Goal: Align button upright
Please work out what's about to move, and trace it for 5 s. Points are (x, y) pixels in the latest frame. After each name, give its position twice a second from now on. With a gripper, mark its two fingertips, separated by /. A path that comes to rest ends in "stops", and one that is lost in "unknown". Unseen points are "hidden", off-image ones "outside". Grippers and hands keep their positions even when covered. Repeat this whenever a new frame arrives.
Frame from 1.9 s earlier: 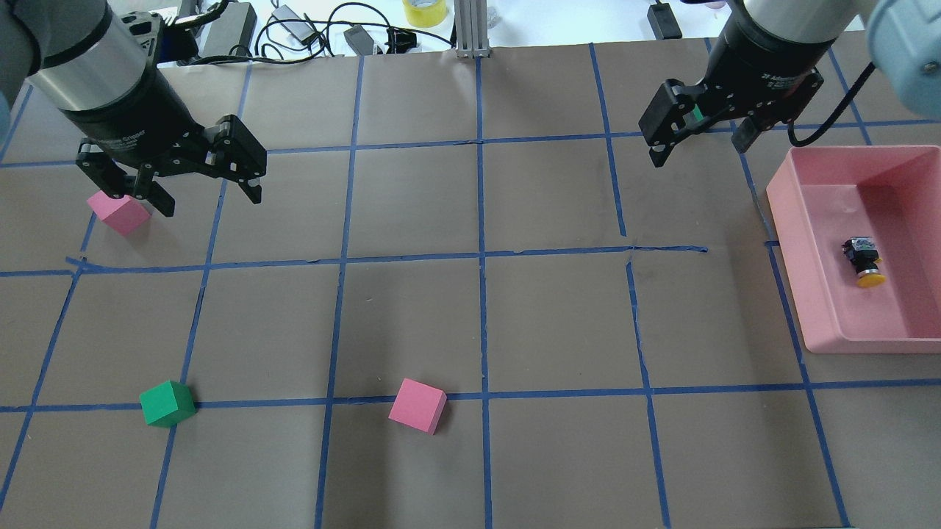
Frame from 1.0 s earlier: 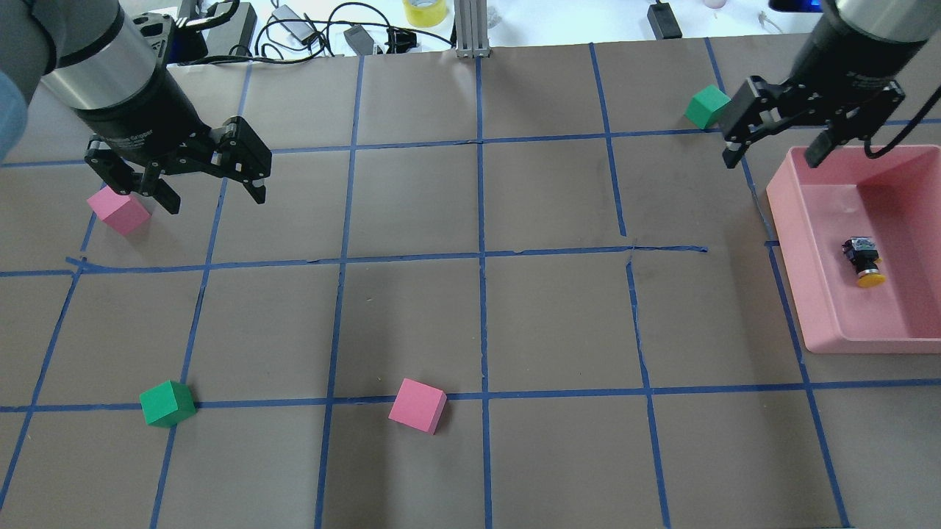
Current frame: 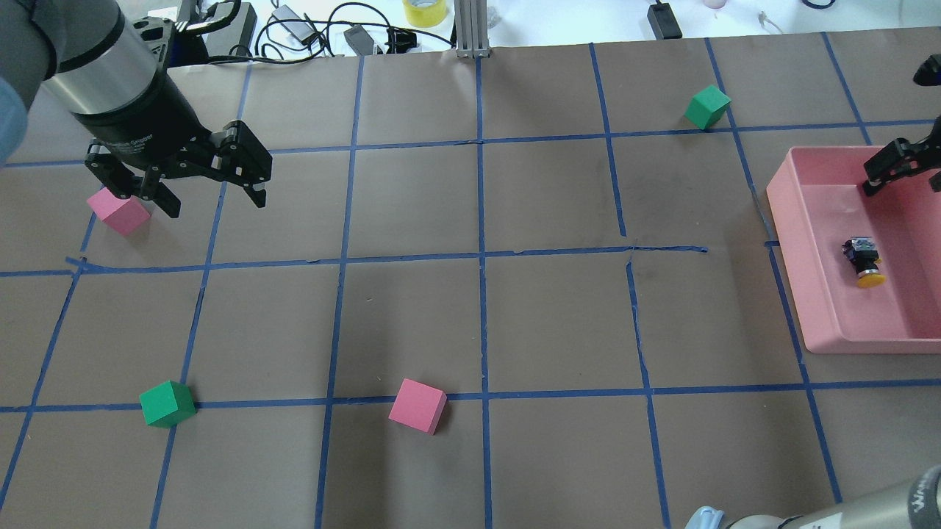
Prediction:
yellow-capped black push button: (863, 260) (863, 260) (863, 260) (863, 260) (863, 260) (863, 260) (864, 258) (870, 244) (882, 169) (780, 129) (634, 161)
robot's left gripper: (181, 211)/(260, 201) (180, 212)/(259, 202) (179, 212)/(259, 202) (179, 213)/(259, 203) (179, 213)/(259, 203) (175, 213)/(255, 204) (169, 213)/(250, 205) (169, 213)/(250, 205) (167, 219)/(248, 211) (163, 266)/(247, 257) (171, 310)/(254, 301)
robot's right gripper: (873, 188)/(936, 185) (843, 219)/(901, 216) (849, 233)/(904, 231) (847, 239)/(902, 237) (839, 244)/(893, 243) (834, 250)/(887, 248) (835, 262)/(871, 261) (851, 251)/(876, 250) (868, 174)/(897, 172) (759, 128)/(789, 125) (565, 150)/(593, 150)

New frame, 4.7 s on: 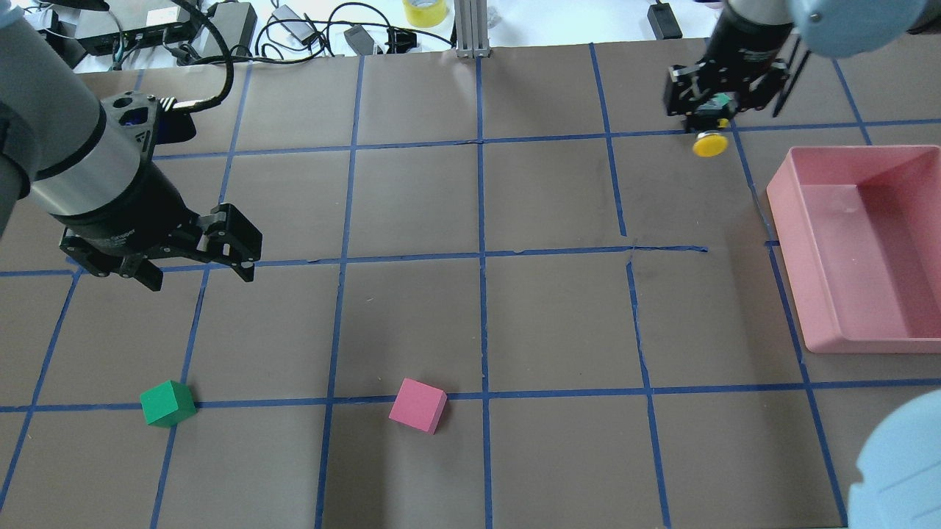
yellow-capped black push button: (709, 131) (588, 180) (476, 226) (471, 238) (468, 248) stops
robot's left gripper: (164, 283)/(248, 274) (176, 318)/(258, 310) (228, 318)/(301, 314) (258, 324)/(326, 323) (264, 315)/(331, 315) (289, 304)/(354, 304) (327, 302)/(389, 306) (360, 303)/(421, 304) (387, 290)/(444, 292) (405, 279)/(459, 282) (424, 274)/(472, 278)
robot's right gripper: (682, 131)/(712, 130) (511, 171)/(538, 172) (465, 221)/(490, 221) (456, 239)/(479, 237) (457, 247)/(481, 244) (446, 239)/(495, 233) (496, 184)/(554, 176) (644, 133)/(712, 124) (702, 122)/(773, 118) (709, 120)/(782, 115) (676, 119)/(752, 113)

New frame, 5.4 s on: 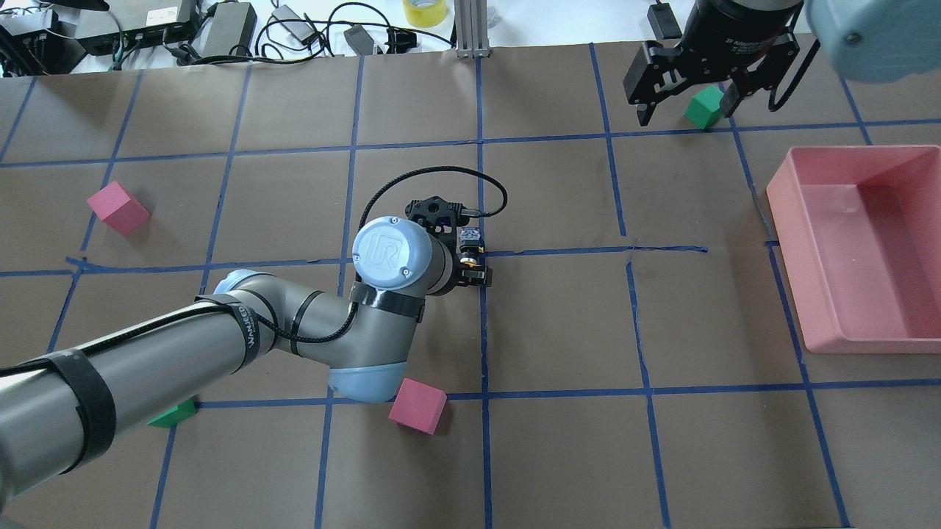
yellow-capped black push button: (469, 251) (469, 251) hidden hidden hidden (463, 255) (460, 267) (467, 275) (474, 283) (480, 290) (481, 292)
robot's left gripper: (430, 275)/(475, 279) (445, 272)/(489, 275) (449, 268)/(493, 272) (453, 266)/(488, 271) (458, 274)/(480, 277) (452, 270)/(475, 269) (453, 283)/(476, 274) (481, 297)/(498, 278) (488, 296)/(501, 274) stops
robot's right gripper: (645, 119)/(721, 112) (643, 123)/(719, 115) (643, 124)/(719, 116) (643, 128)/(719, 120) (643, 129)/(719, 121) (644, 131)/(720, 123) (645, 136)/(720, 128) (645, 145)/(720, 137) (645, 155)/(720, 147) stops

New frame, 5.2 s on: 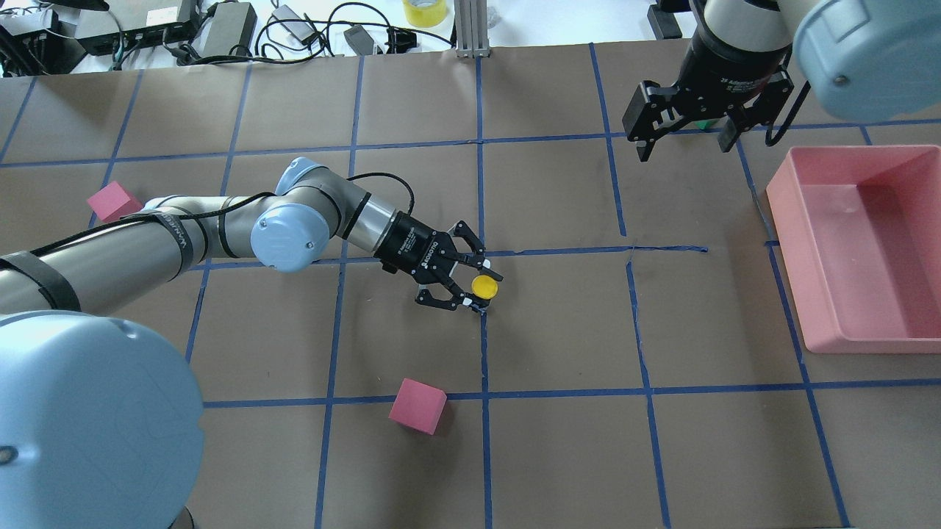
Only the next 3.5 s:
robot's left gripper: (489, 303)/(500, 282) (488, 305)/(499, 284) (471, 308)/(489, 270) (440, 289)/(464, 243) (368, 229)/(398, 177) (270, 213)/(320, 176) (200, 192)/(266, 169) (158, 189)/(233, 177)

